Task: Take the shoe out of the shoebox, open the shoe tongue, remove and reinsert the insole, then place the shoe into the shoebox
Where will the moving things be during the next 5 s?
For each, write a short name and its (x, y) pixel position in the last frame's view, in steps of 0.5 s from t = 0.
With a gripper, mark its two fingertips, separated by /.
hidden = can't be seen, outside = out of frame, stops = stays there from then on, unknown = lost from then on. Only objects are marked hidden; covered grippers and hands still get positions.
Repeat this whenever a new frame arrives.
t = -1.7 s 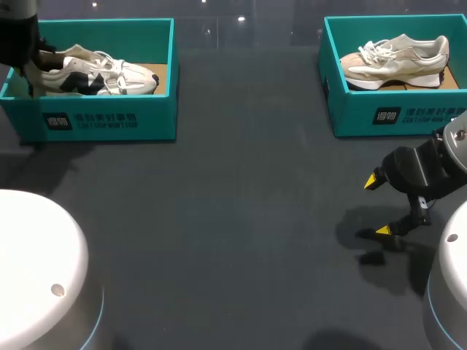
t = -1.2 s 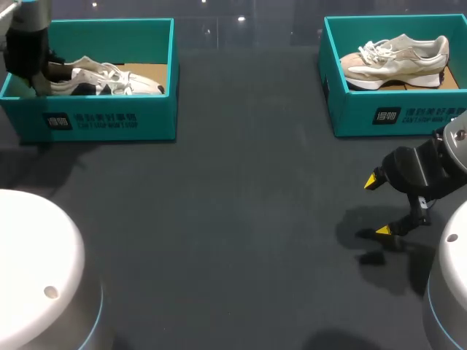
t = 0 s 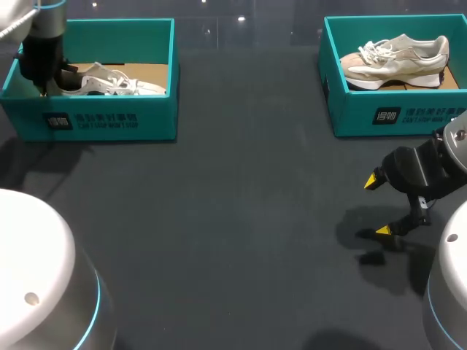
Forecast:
robot's left gripper: (52, 95)/(46, 94) (52, 99)/(44, 97) (55, 97)/(38, 93) (63, 87)/(28, 80) (52, 63)/(14, 58) (33, 39)/outside (28, 34)/outside stops
robot's right gripper: (379, 233)/(369, 193) (379, 233)/(369, 193) (379, 233)/(369, 193) (379, 233)/(369, 193) (379, 233)/(369, 193) (379, 233)/(369, 193) (379, 233)/(369, 193) (385, 185)/(383, 148) (400, 137)/(402, 105) (408, 107)/(420, 77) (420, 61)/(440, 39)

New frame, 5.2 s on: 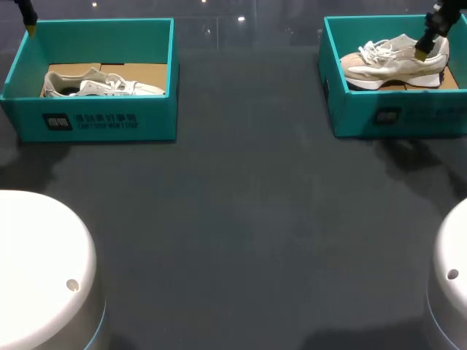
robot's right gripper: (419, 60)/(438, 38) (414, 38)/(447, 22) (405, 31)/(440, 18) (410, 21)/(446, 10) (414, 18)/(451, 7) (424, 20)/(459, 11) (428, 23)/(465, 15) (428, 39)/(463, 34) (427, 50)/(457, 46) (431, 57)/(453, 54) (435, 60)/(455, 58)

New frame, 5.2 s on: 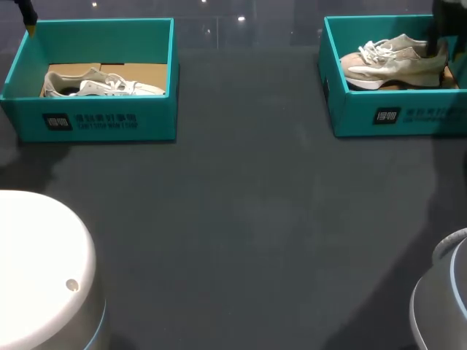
white and beige sneaker: (396, 63) (396, 63) (393, 62) (396, 43) (408, 22) (413, 9) (414, 0) (391, 11) (366, 36) (351, 61) (340, 82)
robot's right gripper: (434, 63)/(452, 61) (434, 68)/(448, 66) (437, 63)/(443, 63) (447, 45)/(453, 44) (465, 20)/outside outside outside (457, 2)/outside (434, 35)/(444, 34) (418, 76)/(428, 75) (415, 84)/(424, 84)

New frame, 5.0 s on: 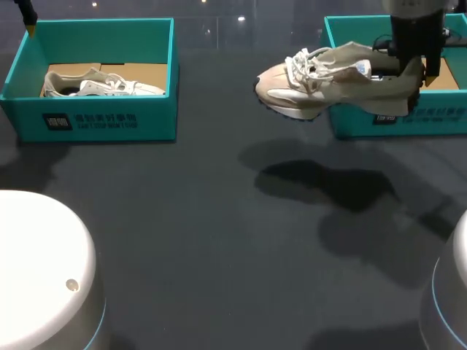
white and beige sneaker: (340, 82) (321, 109) (290, 157) (273, 184) (255, 209) (246, 219) (241, 229) (238, 232) stops
robot's right gripper: (415, 84)/(424, 84) (395, 110)/(405, 110) (365, 159)/(374, 160) (353, 176)/(362, 176) (325, 207)/(333, 207) (317, 218)/(325, 218) (309, 225)/(317, 225) (302, 229)/(310, 229) (288, 226)/(318, 226) (278, 200)/(323, 200) (293, 193)/(335, 181)

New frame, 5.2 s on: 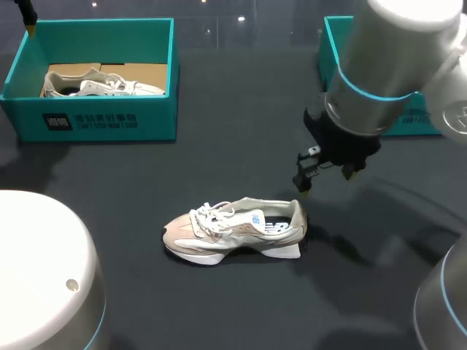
robot's right gripper: (303, 193)/(342, 178) (327, 200)/(349, 177) (349, 212)/(351, 186) (348, 219)/(351, 189) (348, 227)/(347, 190) (343, 239)/(342, 200) (354, 242)/(353, 205) (362, 243)/(359, 208) (353, 244)/(349, 209) (336, 245)/(334, 212) (322, 247)/(322, 213)

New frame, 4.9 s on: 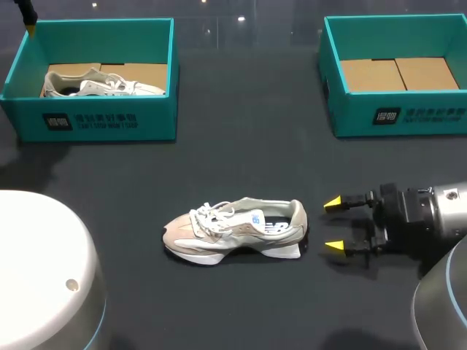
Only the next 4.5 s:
robot's left gripper: (28, 34)/outside (28, 34)/outside (28, 34)/outside (28, 34)/outside (28, 34)/outside (28, 34)/outside (28, 34)/outside (28, 34)/outside (51, 43)/(7, 49) (59, 56)/(20, 72)
robot's right gripper: (325, 246)/(325, 212) (312, 248)/(312, 215) (299, 249)/(300, 215) (292, 248)/(293, 215) (285, 248)/(284, 215) (279, 251)/(278, 217) (277, 248)/(276, 218) stops

